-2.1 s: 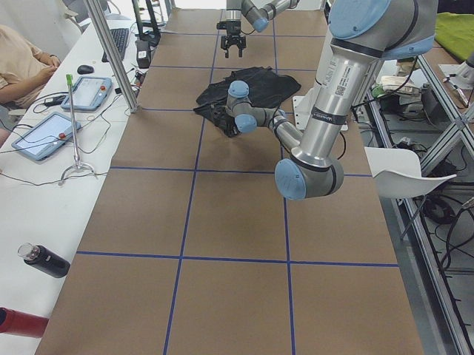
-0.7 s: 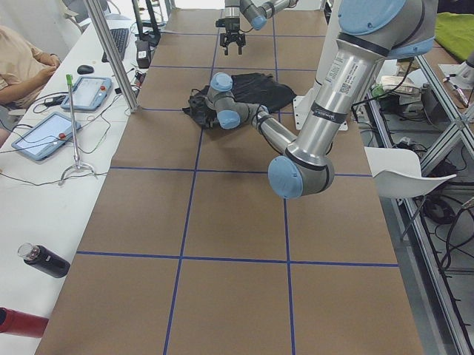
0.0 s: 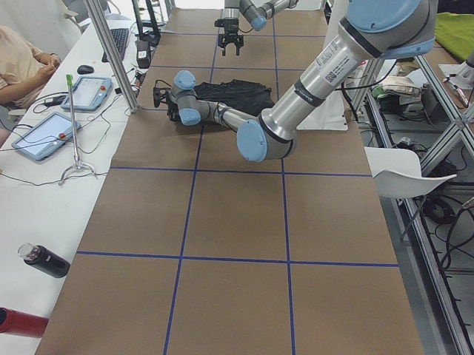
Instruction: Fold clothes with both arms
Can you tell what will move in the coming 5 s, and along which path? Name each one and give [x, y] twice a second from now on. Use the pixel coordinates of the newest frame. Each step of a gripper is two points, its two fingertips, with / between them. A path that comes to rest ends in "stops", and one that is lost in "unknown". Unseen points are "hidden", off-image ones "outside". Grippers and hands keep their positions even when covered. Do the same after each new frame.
black shirt: [222, 102] [212, 105] [212, 105] [214, 104] stops
robot's left gripper: [167, 113]/[167, 112] [155, 111]/[155, 110] [151, 115]/[150, 107] [156, 127]/[156, 112] [163, 133]/[163, 118] stops
robot's right gripper: [224, 56]/[237, 56] [219, 56]/[231, 57] [219, 63]/[231, 64] [241, 81]/[248, 77] [259, 92]/[259, 84] [261, 97]/[259, 89] [261, 100]/[258, 94] [260, 98]/[260, 97] [258, 95]/[258, 95] [262, 87]/[262, 86] [261, 87]/[261, 87]

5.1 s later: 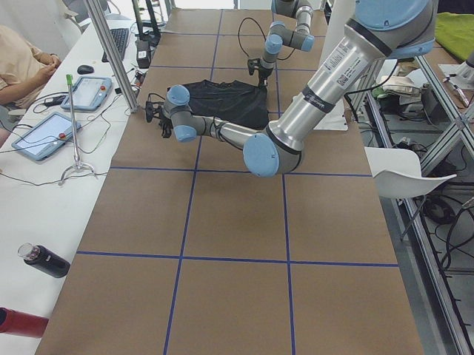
robot's left gripper: [164, 134]/[164, 120] [164, 134]/[164, 119] [164, 134]/[164, 119] [164, 134]/[164, 119] [164, 134]/[164, 120] [164, 134]/[164, 119] [164, 133]/[164, 118] [164, 132]/[164, 117] [164, 130]/[164, 116] [181, 127]/[180, 111] [225, 116]/[220, 99]

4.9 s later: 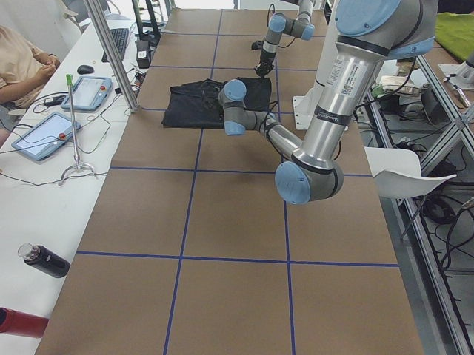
black shirt: [218, 104] [218, 104] [218, 104] [218, 104] [218, 104] [218, 104] [218, 104] [218, 104] [220, 104] [221, 104] [232, 102]
robot's left gripper: [219, 116]/[215, 99] [255, 122]/[248, 107] [268, 125]/[261, 110] [271, 128]/[264, 114] [270, 126]/[265, 115] [269, 126]/[265, 116] [269, 127]/[265, 118] [269, 127]/[265, 119] [267, 123]/[267, 123] [274, 119]/[274, 119] [279, 109]/[279, 109]
robot's right gripper: [260, 81]/[261, 81] [261, 81]/[261, 81] [261, 81]/[261, 81] [261, 81]/[261, 81] [261, 81]/[261, 81] [261, 81]/[261, 81] [261, 81]/[261, 81] [261, 81]/[261, 81] [261, 81]/[261, 81] [262, 80]/[263, 80] [274, 75]/[274, 75]

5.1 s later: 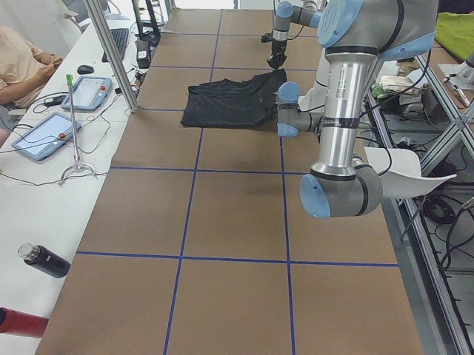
black shirt: [233, 101] [227, 101] [220, 101] [215, 101] stops
robot's left gripper: [280, 107]/[280, 107] [261, 95]/[261, 95] [228, 94]/[228, 94] [205, 103]/[204, 102] [176, 116]/[172, 105] [175, 117]/[170, 99] [173, 121]/[173, 102] [167, 130]/[170, 111] [169, 134]/[172, 114] [171, 136]/[174, 116] [172, 137]/[175, 117]
robot's right gripper: [275, 74]/[275, 74] [262, 65]/[262, 65] [235, 63]/[235, 63] [209, 75]/[210, 75] [181, 76]/[190, 75] [181, 72]/[195, 71] [206, 88]/[211, 87] [219, 102]/[219, 102] [202, 108]/[202, 108] [180, 101]/[180, 101] [176, 93]/[176, 93]

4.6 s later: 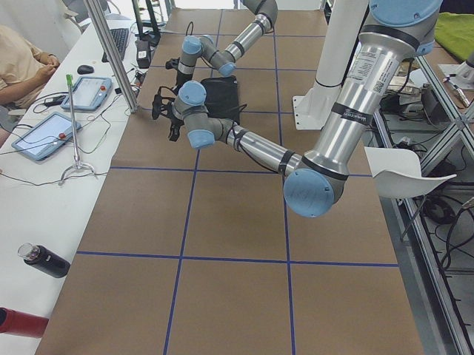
robot's left gripper: [171, 136]/[174, 116] [173, 137]/[176, 118] [171, 150]/[177, 131] [166, 177]/[178, 160] [163, 206]/[178, 188] [176, 222]/[191, 201] [190, 212]/[206, 192] [193, 209]/[209, 189] [199, 218]/[214, 197] [194, 217]/[209, 196] [191, 209]/[207, 189]
robot's right gripper: [177, 99]/[177, 99] [179, 88]/[179, 88] [195, 59]/[197, 58] [208, 30]/[212, 26] [224, 9]/[224, 3] outside [231, 2]/outside [236, 2]/outside stops

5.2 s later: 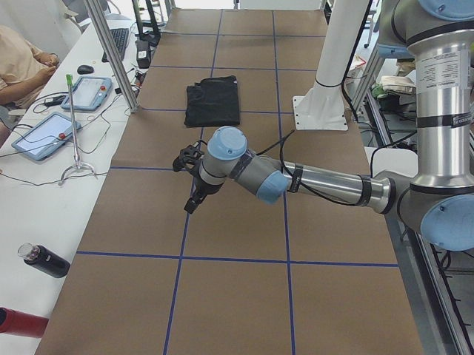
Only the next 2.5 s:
robot's left gripper: [191, 209]/[207, 189] [193, 206]/[209, 187] [193, 200]/[210, 181] [190, 196]/[207, 178] [187, 191]/[204, 173] [186, 188]/[204, 171]

